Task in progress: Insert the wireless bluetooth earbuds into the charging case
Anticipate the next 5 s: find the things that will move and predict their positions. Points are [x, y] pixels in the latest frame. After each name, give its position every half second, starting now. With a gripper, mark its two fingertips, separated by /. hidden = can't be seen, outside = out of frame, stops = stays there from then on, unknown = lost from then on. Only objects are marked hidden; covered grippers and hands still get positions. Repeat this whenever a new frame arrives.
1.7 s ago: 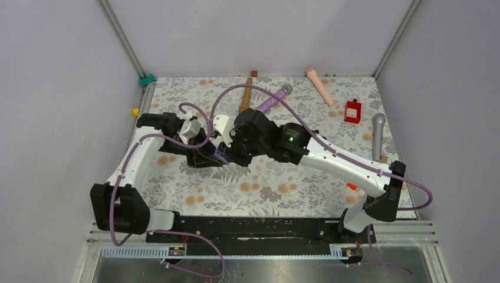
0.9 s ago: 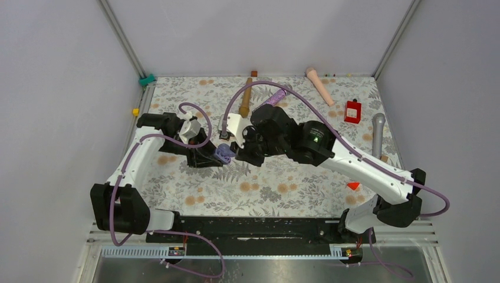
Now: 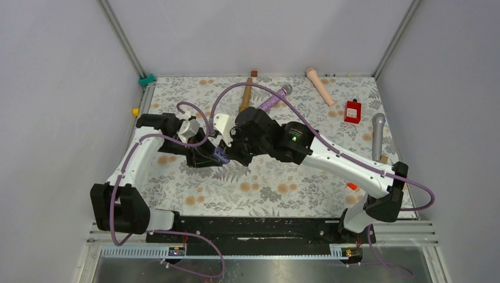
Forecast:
purple earbud: [224, 159] [224, 159] [224, 158] [220, 162] [216, 164] stops
robot's left gripper: [225, 157]/[223, 163] [224, 157]/[223, 163] [224, 156]/[223, 162] [219, 156]/[217, 162] [214, 164]/[213, 170] stops
robot's right gripper: [227, 156]/[227, 156] [227, 156]/[227, 156] [252, 152]/[253, 149] [300, 151]/[302, 148] [305, 150]/[306, 148] [314, 149]/[316, 147] [310, 156]/[311, 155] [302, 160]/[303, 158] [316, 136]/[317, 135] [317, 149]/[318, 148] [315, 149]/[317, 147]

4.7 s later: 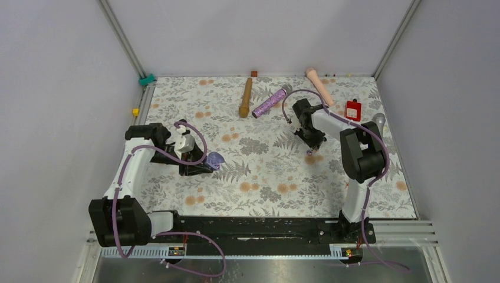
robot's right gripper: [316, 149]/[317, 148] [313, 150]/[314, 149] [309, 158]/[310, 157] [301, 159]/[303, 158] [299, 158]/[305, 153] [303, 157]/[308, 153] [304, 158]/[308, 155] [304, 159]/[308, 157] [303, 158]/[305, 156] [283, 151]/[284, 150] [288, 152]/[289, 152]

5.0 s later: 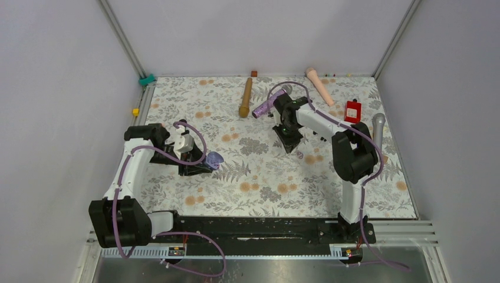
purple earbud: [300, 155] [300, 155] [300, 155] [300, 155] [287, 154] [265, 159] stops
robot's right gripper: [287, 152]/[289, 151] [296, 153]/[301, 151] [296, 154]/[302, 152] [297, 155]/[301, 153] [287, 153]/[290, 152] [261, 159]/[265, 158] [258, 160]/[264, 158] [264, 148]/[268, 147] [268, 157]/[270, 156] [265, 162]/[267, 162] [262, 164]/[264, 163]

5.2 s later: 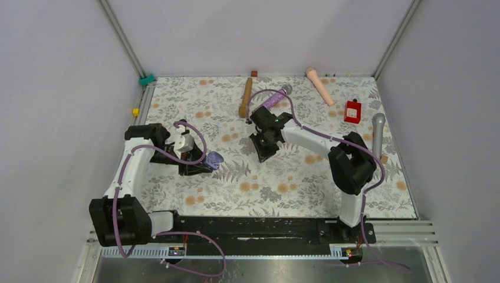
purple earbud: [262, 160] [262, 160] [262, 160] [261, 160] [260, 159] [260, 159] [262, 150] [264, 138] [252, 138] [236, 145] [234, 161]
robot's right gripper: [261, 161]/[262, 160] [270, 161]/[272, 162] [265, 160]/[269, 161] [263, 159]/[267, 160] [261, 158]/[265, 160] [263, 159]/[265, 159] [265, 156]/[265, 156] [267, 139]/[267, 139] [252, 130]/[253, 129] [240, 144]/[240, 143] [231, 151]/[232, 149]

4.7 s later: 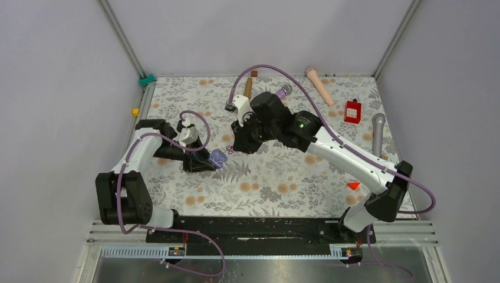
purple earbud: [230, 149] [239, 173] [246, 181] [248, 181] [248, 181] [248, 181] [248, 181] [247, 183] [246, 186] stops
robot's right gripper: [234, 148]/[234, 147] [232, 152]/[233, 150] [231, 152]/[233, 150] [258, 140]/[259, 139] [255, 166]/[256, 165] [251, 172]/[253, 171] [250, 177]/[252, 175] [248, 180]/[251, 178] [247, 183]/[249, 182] [247, 185]/[247, 185] [244, 180]/[247, 177]

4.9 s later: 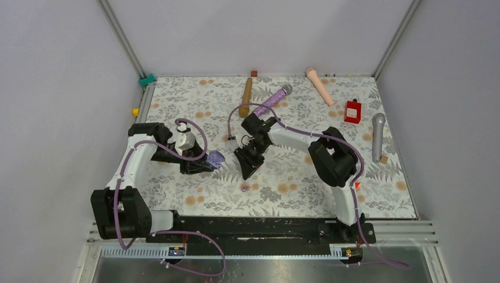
purple earbud: [245, 188] hidden hidden hidden hidden hidden [269, 158] [269, 158] [269, 158] [268, 158] hidden
robot's right gripper: [244, 179]/[248, 177] [243, 192]/[246, 186] [243, 192]/[246, 184] [243, 189]/[245, 184] [248, 176]/[250, 172] [268, 149]/[271, 146] [267, 159]/[273, 155] [268, 151]/[275, 148] [276, 152]/[280, 150] [274, 158]/[277, 156] [268, 161]/[272, 160]

